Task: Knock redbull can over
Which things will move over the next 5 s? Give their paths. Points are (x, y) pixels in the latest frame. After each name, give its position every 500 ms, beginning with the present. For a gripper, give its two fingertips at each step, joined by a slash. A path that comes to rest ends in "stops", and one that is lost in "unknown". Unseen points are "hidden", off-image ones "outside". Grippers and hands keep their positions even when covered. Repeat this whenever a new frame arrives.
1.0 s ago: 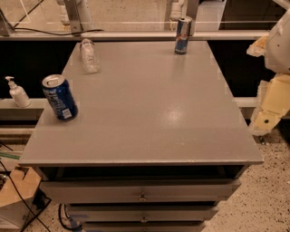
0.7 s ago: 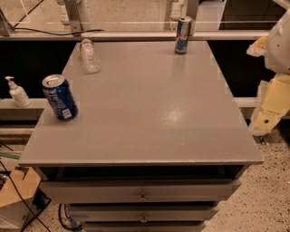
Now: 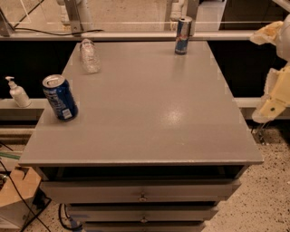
robot gripper: (256, 119)/(251, 39) (249, 112)/(249, 37) (242, 105)/(246, 34) (224, 98)/(239, 48) (205, 80)/(232, 50) (200, 71)/(230, 48) (195, 70)/(226, 49) (187, 69)/(219, 50) (179, 67)/(214, 47) (174, 62)/(207, 45) (169, 56)/(199, 41)

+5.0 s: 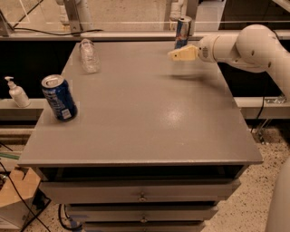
slim blue and silver Red Bull can: (183, 35) (183, 35) (183, 35) (183, 35) (183, 35) (184, 35) (188, 35) (187, 36) (184, 35) (179, 43) (175, 57)
robot gripper: (169, 56)/(199, 41) (166, 54)/(197, 40) (164, 50)/(194, 37) (164, 45)/(191, 34) (168, 40)/(188, 31) (172, 37)/(187, 30) (178, 36)/(190, 30) (176, 40)/(190, 30) (174, 42)/(186, 29) (172, 51)/(181, 32) (175, 66)/(177, 39)

